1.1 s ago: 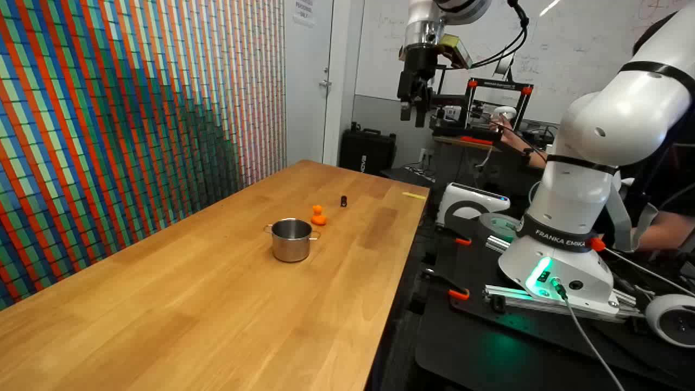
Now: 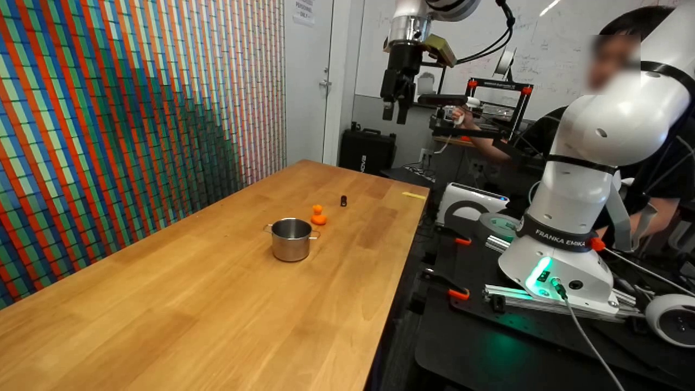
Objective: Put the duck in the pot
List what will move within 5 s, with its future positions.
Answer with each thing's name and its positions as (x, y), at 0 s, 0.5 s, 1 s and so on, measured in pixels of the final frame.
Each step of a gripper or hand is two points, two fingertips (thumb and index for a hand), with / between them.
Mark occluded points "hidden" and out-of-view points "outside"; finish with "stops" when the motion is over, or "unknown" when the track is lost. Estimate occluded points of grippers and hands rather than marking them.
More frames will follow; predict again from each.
orange rubber duck: (318, 216) (318, 216) (318, 216) (318, 216) (318, 216) (318, 216) (317, 216) (305, 203) (303, 192) (306, 191) hidden
operator's hand: (460, 111)/(452, 114) (439, 123)/(430, 127) (429, 140)/(420, 144) (424, 152)/(415, 157) (417, 154)/(408, 158) (416, 156)/(407, 159) (424, 141)/(416, 145) (436, 131)/(426, 133) (438, 137)/(428, 139) (435, 139)/(424, 142) (435, 132)/(425, 134)
gripper: (402, 124)/(389, 121) (359, 138)/(345, 143) (343, 170)/(325, 178) (340, 197)/(321, 207) (332, 211)/(312, 222) (327, 216)/(309, 226) (321, 220)/(312, 225) (308, 208)/(299, 212) (306, 199)/(296, 202) (310, 198)/(300, 200) (312, 199)/(303, 199)

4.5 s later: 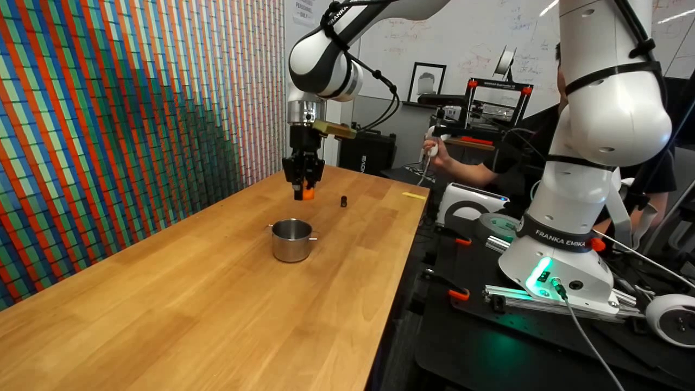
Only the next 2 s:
operator's hand: (434, 139)/(424, 142) (435, 131)/(425, 134) (436, 124)/(427, 125) (452, 109)/(442, 112) (469, 93)/(459, 99)
gripper: (310, 198)/(300, 200) (312, 198)/(303, 198) (319, 192)/(299, 191) (325, 178)/(310, 182) (323, 134)/(310, 138)

